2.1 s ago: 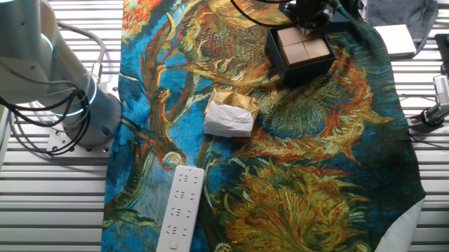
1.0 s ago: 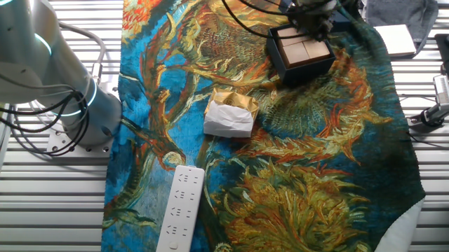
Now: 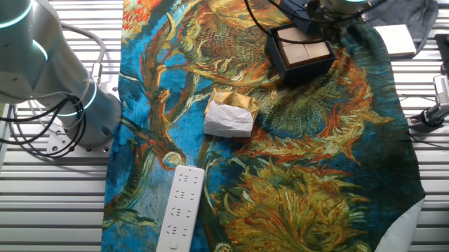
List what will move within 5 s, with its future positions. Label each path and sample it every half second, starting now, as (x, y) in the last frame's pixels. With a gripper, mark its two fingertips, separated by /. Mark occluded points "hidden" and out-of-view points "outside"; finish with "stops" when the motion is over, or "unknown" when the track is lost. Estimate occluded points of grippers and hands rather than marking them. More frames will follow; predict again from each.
gripper: (314, 21)/(327, 38) (320, 19)/(330, 39) (322, 19)/(328, 40) (319, 19)/(323, 41) (317, 19)/(319, 40) (312, 19)/(314, 40) (311, 17)/(312, 38) (310, 16)/(312, 37) (308, 14)/(309, 35) (307, 13)/(308, 34) (307, 17)/(308, 29)

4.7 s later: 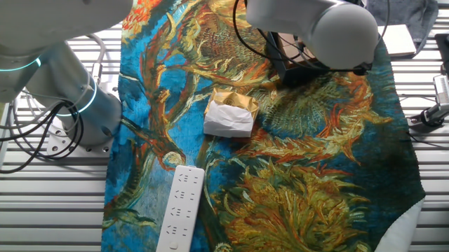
gripper: (307, 15)/(308, 33) (307, 18)/(308, 29) (307, 17)/(307, 28) (308, 15)/(307, 27) (308, 15)/(308, 27) (309, 17)/(308, 28) (309, 21)/(308, 33) (307, 26)/(306, 37) (306, 29)/(305, 40) stops

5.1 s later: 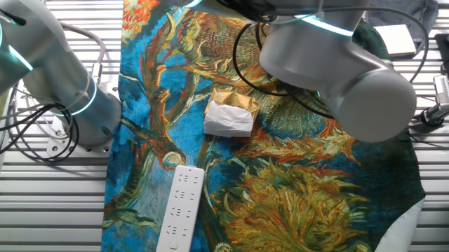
gripper: (304, 31)/(304, 43) (305, 33)/(304, 44) (305, 35)/(304, 46) (304, 39)/(304, 50) stops

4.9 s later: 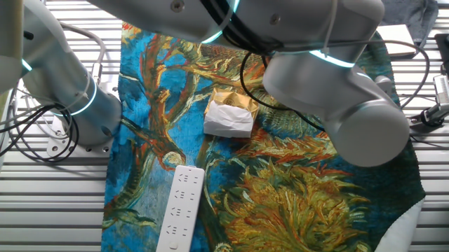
gripper: (306, 40)/(306, 52) (305, 42)/(306, 53) (305, 44)/(305, 55) (304, 46)/(305, 56) (304, 46)/(305, 57) (304, 48)/(304, 58) (303, 49)/(303, 59) (302, 50)/(303, 60) (302, 50)/(303, 60) (301, 51)/(302, 61) (298, 52)/(299, 61)

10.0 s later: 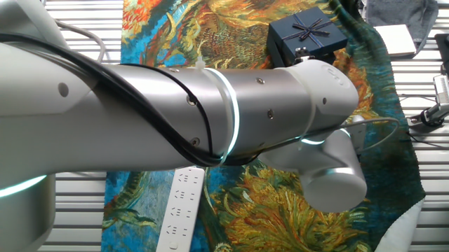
gripper: (299, 53)/(299, 63) (299, 53)/(299, 63) (299, 54)/(299, 63) (298, 53)/(299, 66) (297, 51)/(299, 69) (299, 45)/(300, 66) (302, 34)/(301, 56) (304, 26)/(303, 42) (302, 27)/(302, 36) (298, 36)/(298, 36) (295, 45)/(295, 45)

